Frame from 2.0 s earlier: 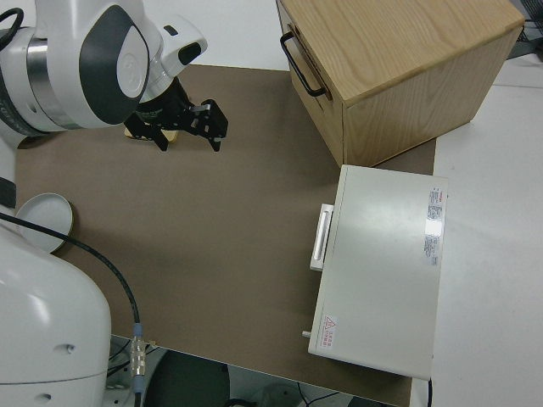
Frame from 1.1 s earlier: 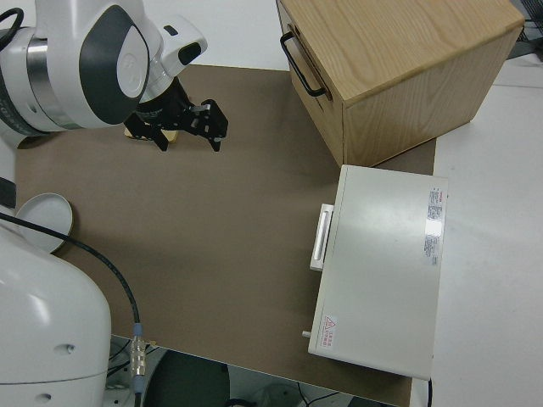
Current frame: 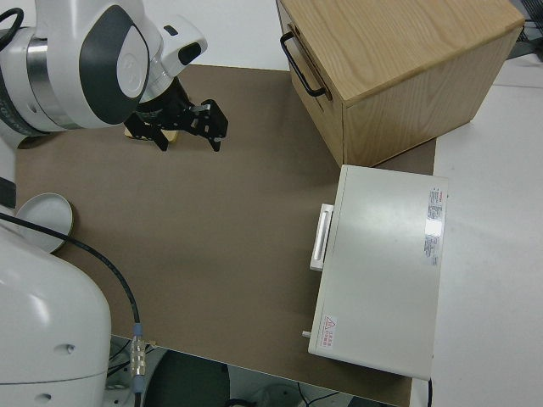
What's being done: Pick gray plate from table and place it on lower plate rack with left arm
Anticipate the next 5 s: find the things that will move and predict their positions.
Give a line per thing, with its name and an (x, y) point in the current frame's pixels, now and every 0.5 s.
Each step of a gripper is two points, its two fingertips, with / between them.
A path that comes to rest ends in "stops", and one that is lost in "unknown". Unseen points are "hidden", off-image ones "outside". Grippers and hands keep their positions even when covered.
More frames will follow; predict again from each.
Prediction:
gray plate: (44, 223) (44, 223) (44, 223) (44, 223) (45, 223) (48, 224) (52, 223) (56, 217) (56, 214) (52, 212) (45, 209)
left gripper: outside outside (21, 199)/(2, 223) (30, 202)/(9, 226) (42, 206)/(18, 229) (42, 208)/(20, 227) (41, 209)/(23, 224) (40, 209)/(29, 218) (37, 209)/(31, 214) (28, 207)/(24, 212) (19, 205)/(15, 209)

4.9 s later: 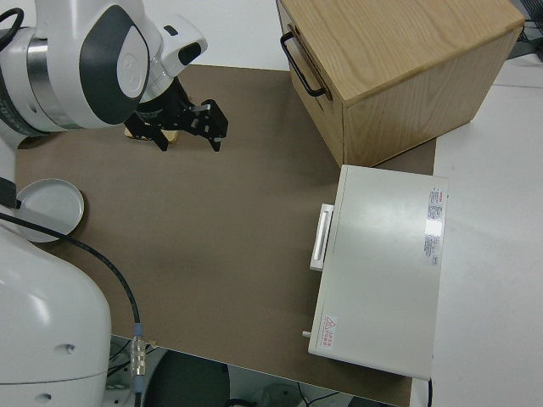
gray plate: (48, 210) (35, 207) (21, 201) (1, 178) hidden hidden hidden hidden hidden hidden hidden

